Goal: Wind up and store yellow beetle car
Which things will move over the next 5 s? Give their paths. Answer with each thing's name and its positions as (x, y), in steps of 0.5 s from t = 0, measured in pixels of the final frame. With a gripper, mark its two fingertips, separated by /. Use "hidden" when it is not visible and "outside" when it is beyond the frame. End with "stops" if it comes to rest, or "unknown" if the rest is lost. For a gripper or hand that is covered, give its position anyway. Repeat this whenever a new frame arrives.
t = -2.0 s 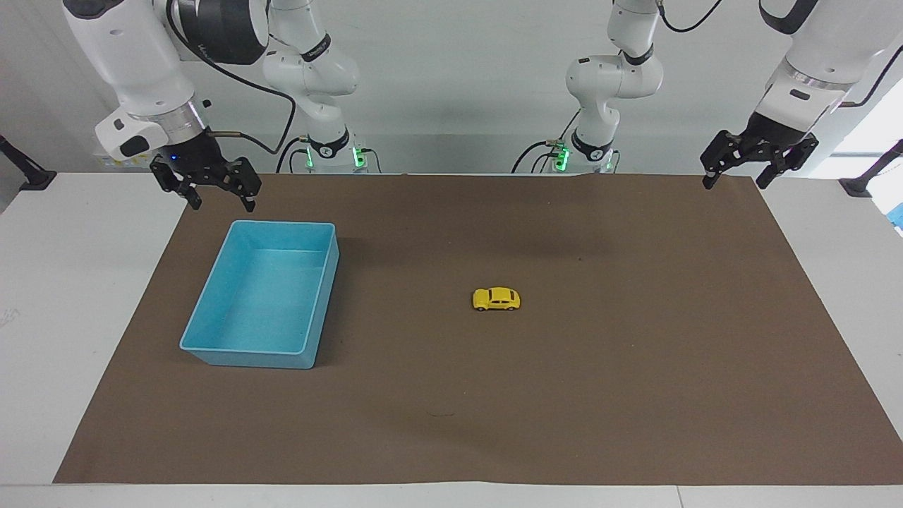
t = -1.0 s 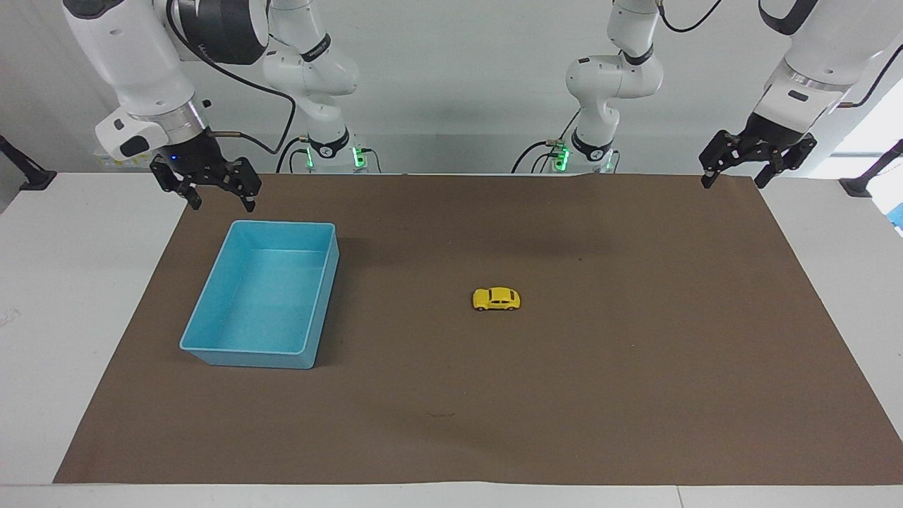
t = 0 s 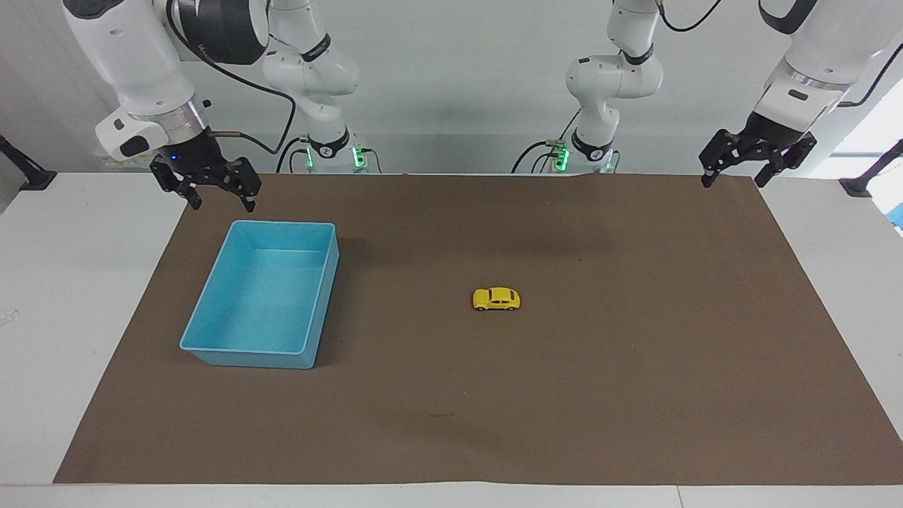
robot's left gripper: (710, 183)/(760, 182) (708, 186)/(756, 182) (697, 193)/(738, 181) (690, 201)/(719, 179) (692, 214)/(703, 184) (683, 229)/(681, 195) (650, 241)/(644, 206) (618, 255)/(603, 219) (581, 272)/(566, 236) (533, 298)/(520, 263) (515, 302)/(502, 270)

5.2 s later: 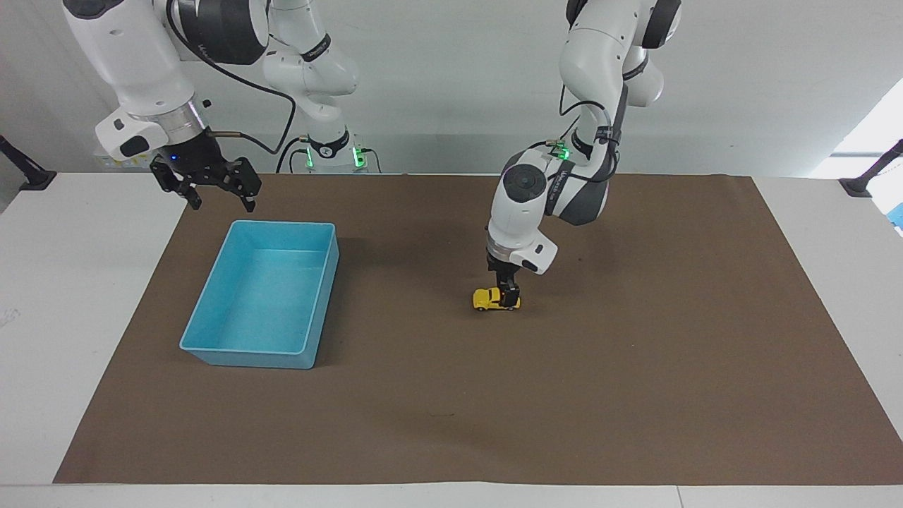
yellow beetle toy car: (497, 299) (497, 299) (494, 296) (495, 296) (505, 295) (525, 295) (539, 295) (545, 295) (518, 296) (418, 300) (379, 303)
robot's left gripper: (504, 306)/(493, 273) (499, 308)/(489, 277) (496, 303)/(491, 288) (496, 302)/(492, 288) (508, 302)/(505, 288) (528, 302)/(524, 287) (543, 302)/(540, 287) (548, 302)/(544, 288) (561, 315)/(553, 283) stops

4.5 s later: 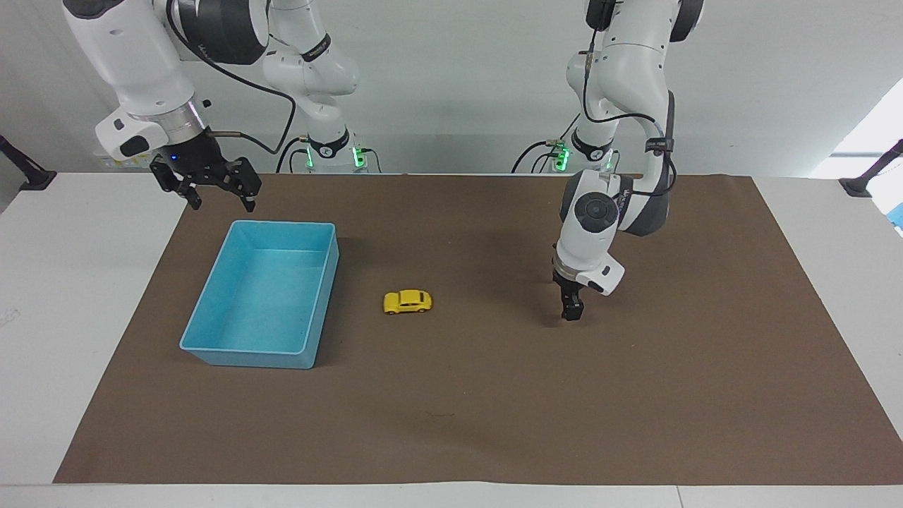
yellow beetle toy car: (408, 301) (376, 304) (350, 306) stops
robot's left gripper: (568, 317)/(559, 283) (568, 317)/(559, 283) (569, 320)/(559, 286) (587, 321)/(573, 287) (596, 312)/(585, 277) (611, 292)/(610, 258) (602, 275)/(620, 245) (606, 258)/(637, 237) (631, 239)/(668, 226) (650, 230)/(691, 224) (668, 216)/(714, 216)
robot's right gripper: (199, 205)/(249, 208) (199, 205)/(249, 208) (199, 205)/(249, 208) (201, 206)/(251, 208) (235, 202)/(281, 211) (264, 192)/(298, 214) (287, 191)/(306, 222) (306, 207)/(310, 243) (318, 228)/(317, 266) (330, 260)/(325, 296) (355, 280)/(351, 315)

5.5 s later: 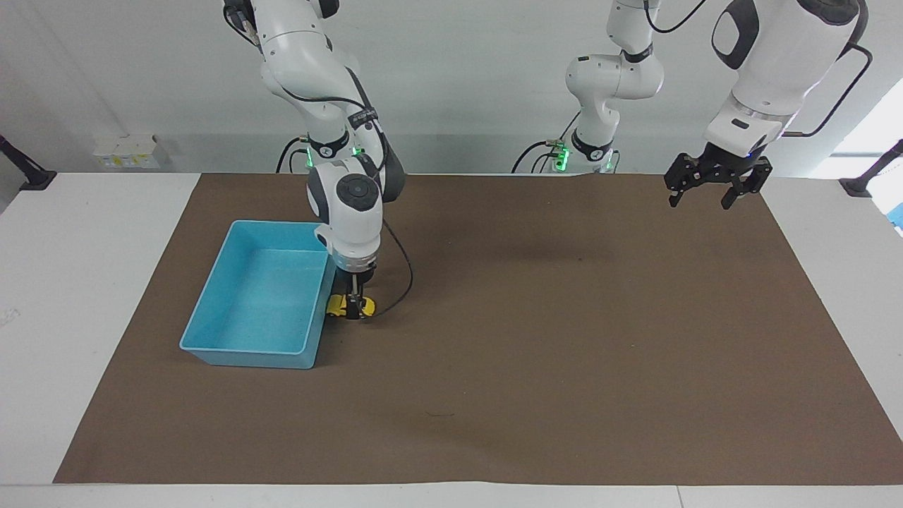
yellow beetle toy car: (350, 306) (351, 306) (358, 304) (365, 301) (365, 291) (365, 272) (359, 251) (345, 245) (326, 246) (299, 250) (268, 254)
robot's right gripper: (355, 284)/(352, 317) (350, 290)/(347, 318) (355, 298)/(353, 315) (363, 295)/(362, 312) (365, 287)/(363, 305) (363, 262)/(362, 280) (358, 241)/(360, 260) (346, 237)/(354, 254) (318, 239)/(331, 254) (290, 243)/(305, 257) (264, 245)/(284, 255)

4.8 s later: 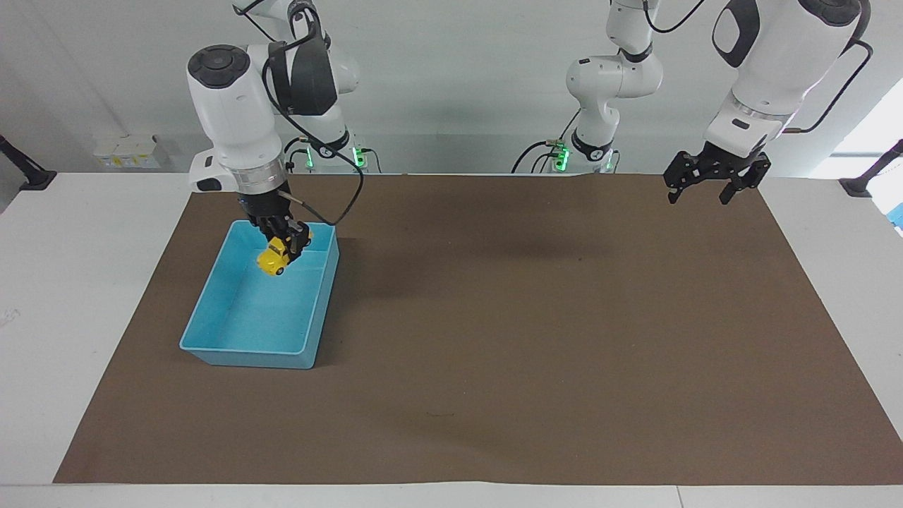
yellow beetle toy car: (281, 253) (246, 255) (246, 257) (250, 265) (257, 276) (266, 279) (271, 286) (279, 290) (283, 291) stops
robot's right gripper: (275, 245)/(293, 256) (239, 248)/(262, 253) (233, 249)/(258, 250) (239, 261)/(263, 262) (248, 273)/(270, 274) (256, 278)/(278, 278) (260, 285)/(282, 285) (271, 290)/(291, 289) (274, 290)/(294, 289) (265, 288)/(302, 287) (245, 278)/(287, 277)

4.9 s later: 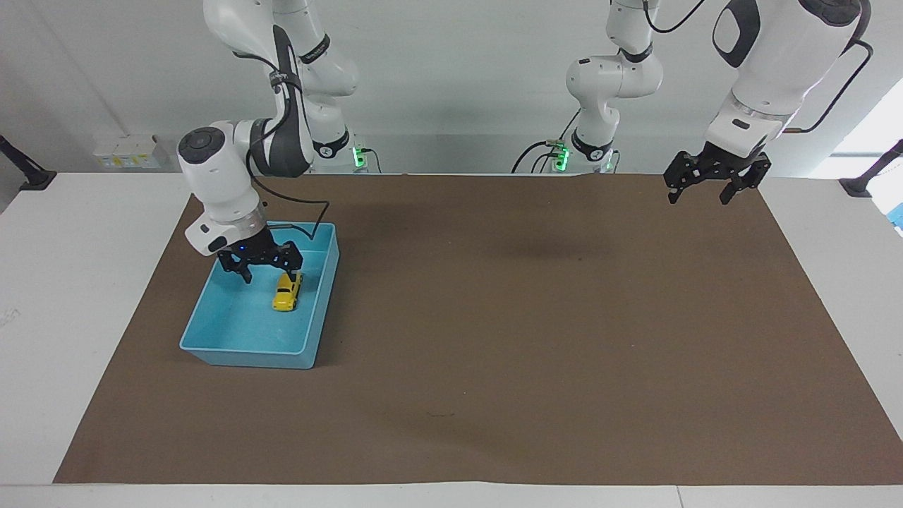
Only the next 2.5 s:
robot's right gripper: (250, 280)/(291, 279) (229, 265)/(274, 268) (234, 251)/(280, 256) (232, 233)/(278, 237) (221, 196)/(270, 200) (218, 185)/(268, 188)

